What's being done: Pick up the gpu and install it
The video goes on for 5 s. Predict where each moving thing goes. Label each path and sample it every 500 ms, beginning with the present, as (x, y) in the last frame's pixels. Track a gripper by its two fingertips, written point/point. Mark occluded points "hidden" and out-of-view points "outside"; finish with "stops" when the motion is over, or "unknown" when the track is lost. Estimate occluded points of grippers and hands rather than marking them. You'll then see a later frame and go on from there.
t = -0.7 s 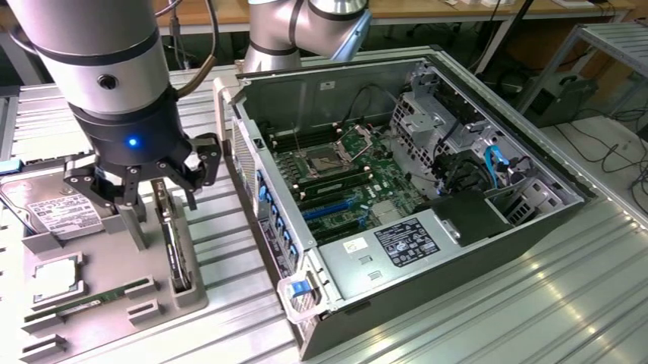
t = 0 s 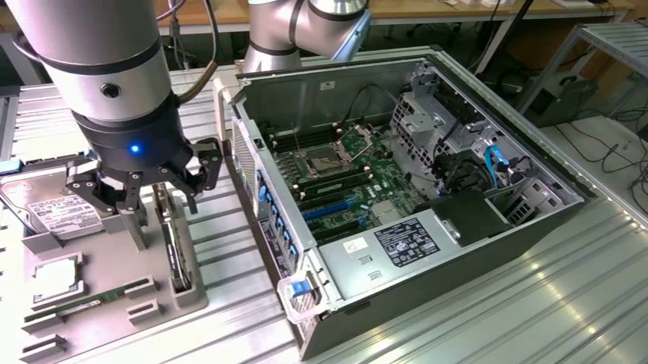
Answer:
gripper: (192, 209)/(147, 220) (192, 210)/(147, 221) (191, 210)/(147, 222) (191, 210)/(147, 223) (191, 212)/(147, 225) (191, 213)/(147, 226) (191, 214)/(147, 227) (191, 217)/(148, 229) (192, 218)/(149, 231) stops

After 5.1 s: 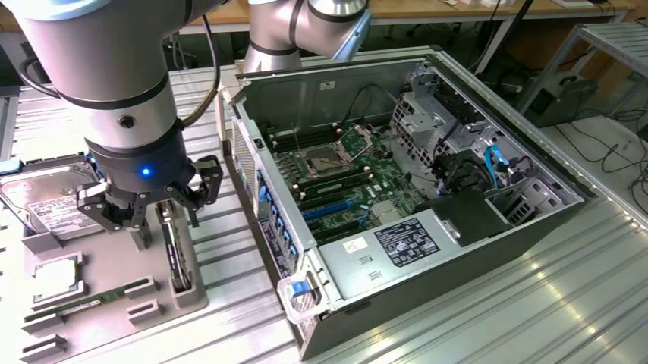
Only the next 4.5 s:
gripper: (193, 223)/(151, 235) (193, 224)/(151, 236) (193, 225)/(152, 237) (194, 226)/(152, 238) (194, 228)/(153, 240) (193, 230)/(152, 243) (192, 230)/(151, 243) (190, 231)/(149, 244) (189, 232)/(149, 245) (190, 244)/(157, 255)

